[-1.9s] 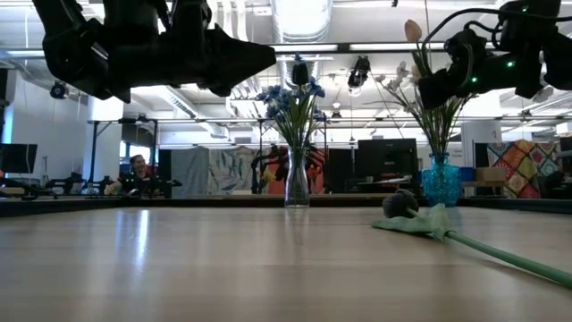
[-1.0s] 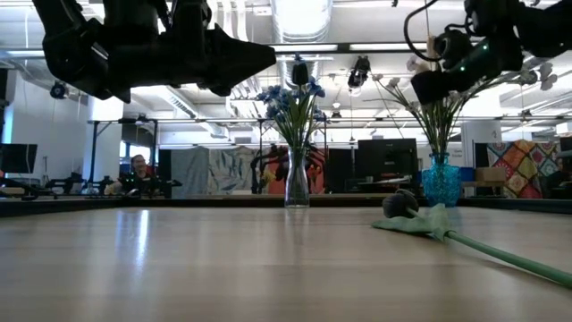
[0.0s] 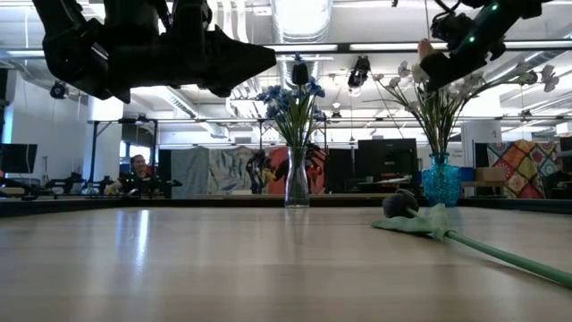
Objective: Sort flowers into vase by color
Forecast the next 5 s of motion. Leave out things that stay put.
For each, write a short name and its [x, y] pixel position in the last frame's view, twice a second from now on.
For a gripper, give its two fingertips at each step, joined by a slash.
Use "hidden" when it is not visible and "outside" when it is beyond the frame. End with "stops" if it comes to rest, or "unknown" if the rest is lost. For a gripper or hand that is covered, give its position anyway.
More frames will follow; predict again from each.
dark purple tulip: [451, 233] [451, 233] [451, 233] [451, 233] [451, 233] [451, 233] [451, 233] [451, 233] [451, 233] [444, 212] [432, 179]
robot's left gripper: [275, 60]/[274, 55] [275, 61]/[274, 56] [275, 62]/[274, 57] [275, 67]/[274, 62] [275, 68]/[274, 63] [275, 68]/[274, 64] [275, 73]/[274, 69] [274, 84]/[274, 81] [272, 88]/[271, 84] [271, 94]/[269, 91] [271, 95]/[269, 91]
robot's right gripper: [432, 87]/[447, 79] [445, 64]/[457, 59] [427, 22]/[427, 22] [400, 35]/[401, 35] [413, 40]/[414, 40] [417, 48]/[417, 48] [415, 25]/[416, 25] [403, 50]/[403, 50] [422, 107]/[423, 110] [404, 177]/[417, 185] [400, 217]/[407, 220]

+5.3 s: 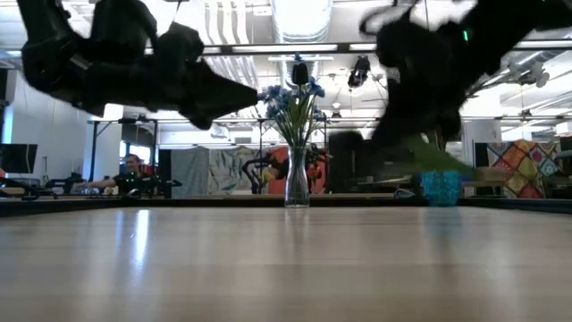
dark purple tulip: [425, 158] [329, 43] [284, 12] [272, 27] [275, 45] [278, 63] [281, 76] [283, 88] [266, 115] [248, 146] [237, 174]
robot's left gripper: [258, 99]/[257, 95] [234, 91]/[232, 87] [234, 91]/[233, 87] [233, 94]/[232, 90] [232, 97]/[231, 93] [232, 98]/[230, 94] [232, 97]/[230, 93] [232, 97]/[230, 93] [232, 97]/[230, 93] [232, 102]/[231, 98] [232, 131]/[234, 127]
robot's right gripper: [369, 150]/[370, 150] [298, 6]/[298, 6] outside [268, 2]/[268, 2] [272, 30]/[272, 30] [273, 29]/[273, 29] [274, 37]/[274, 37] [277, 51]/[277, 51] [274, 55]/[278, 57] [273, 49]/[275, 50] [297, 27]/[297, 27]

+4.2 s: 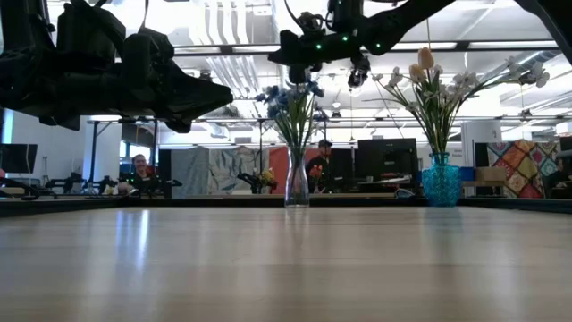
dark purple tulip: [255, 130] [243, 157] [232, 185] [225, 201] stops
robot's left gripper: [232, 97]/[230, 93] [233, 110]/[233, 106] [236, 160]/[239, 156] [217, 184]/[225, 179] [219, 203]/[234, 194] [210, 199]/[225, 191] [210, 200]/[225, 191] [202, 202]/[213, 197] [217, 184]/[218, 187] [216, 201]/[213, 206] [205, 198]/[205, 198]
robot's right gripper: [272, 57]/[277, 59] [280, 33]/[280, 33] [312, 36]/[312, 36] [343, 43]/[343, 43] [350, 43]/[350, 43] [350, 43]/[350, 43] [350, 44]/[350, 44] [352, 48]/[352, 48] [353, 50]/[353, 50] [354, 55]/[354, 56] [358, 68]/[358, 68]

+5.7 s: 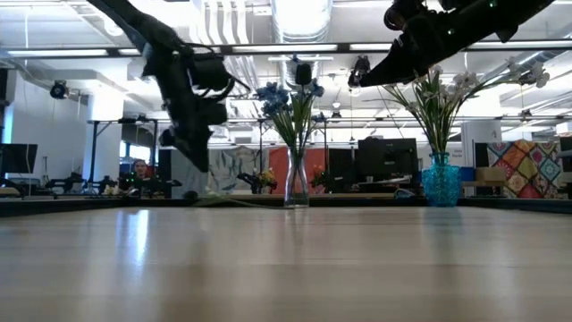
dark purple tulip: [229, 201] [229, 201] [229, 201] [223, 200] [220, 197] [221, 177] [234, 122] [262, 75] [285, 41] [293, 60] [301, 79]
robot's left gripper: [203, 172]/[203, 172] [219, 189]/[229, 183] [228, 203]/[244, 193] [228, 206]/[242, 197] [232, 203]/[233, 203] [228, 192]/[228, 192] [239, 127]/[239, 127] [253, 54]/[253, 54] [297, 41]/[297, 41] [304, 61]/[304, 61] [308, 78]/[308, 78]
robot's right gripper: [361, 83]/[361, 83] [361, 85]/[361, 85] [359, 82]/[359, 82] [359, 82]/[359, 82] [359, 82]/[359, 82] [360, 83]/[360, 83] [361, 87]/[361, 87] [361, 85]/[361, 85] [373, 95]/[373, 95] stops

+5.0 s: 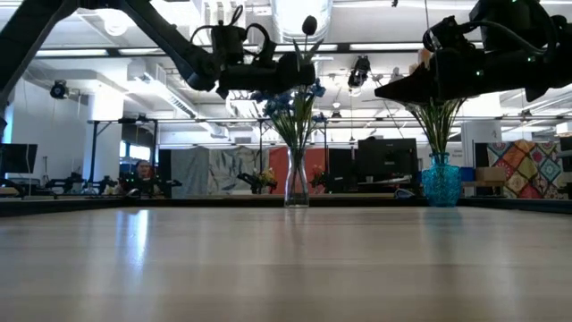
dark purple tulip: [301, 79] [302, 91] [296, 114] [290, 125] [286, 130] stops
robot's left gripper: [308, 78]/[308, 78] [309, 91]/[309, 91] [304, 92]/[307, 91] [294, 96]/[298, 95] [283, 100]/[287, 100] [280, 104]/[285, 105] [258, 109]/[263, 110] [223, 97]/[225, 96] [204, 90]/[204, 90] [182, 92]/[182, 92] [170, 82]/[170, 82]
robot's right gripper: [375, 92]/[375, 92] [375, 92]/[375, 92] [375, 92]/[375, 92] [375, 93]/[375, 93] [375, 93]/[375, 93] [376, 94]/[376, 94] [376, 95]/[376, 95] [386, 103]/[386, 103] [413, 105]/[413, 105] [431, 99]/[431, 99] [443, 91]/[443, 91]

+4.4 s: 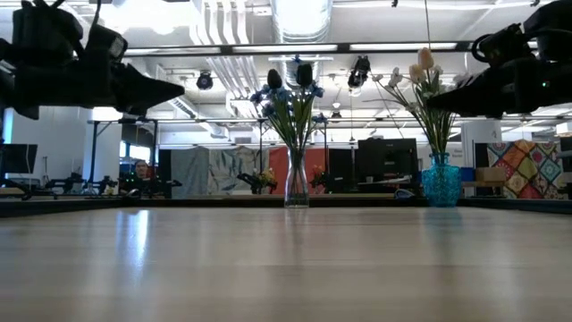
robot's left gripper: [184, 90]/[184, 90] [173, 85]/[173, 85] [154, 76]/[154, 76] [156, 90]/[156, 90] [155, 98]/[155, 98] [155, 95]/[155, 95] [157, 105]/[157, 105] [157, 117]/[157, 117] [158, 106]/[158, 106] [159, 109]/[159, 109] [160, 113]/[160, 113]
robot's right gripper: [428, 101]/[428, 101] [443, 90]/[442, 90] [443, 89]/[443, 89] [441, 86]/[441, 86] [439, 102]/[439, 102] stops

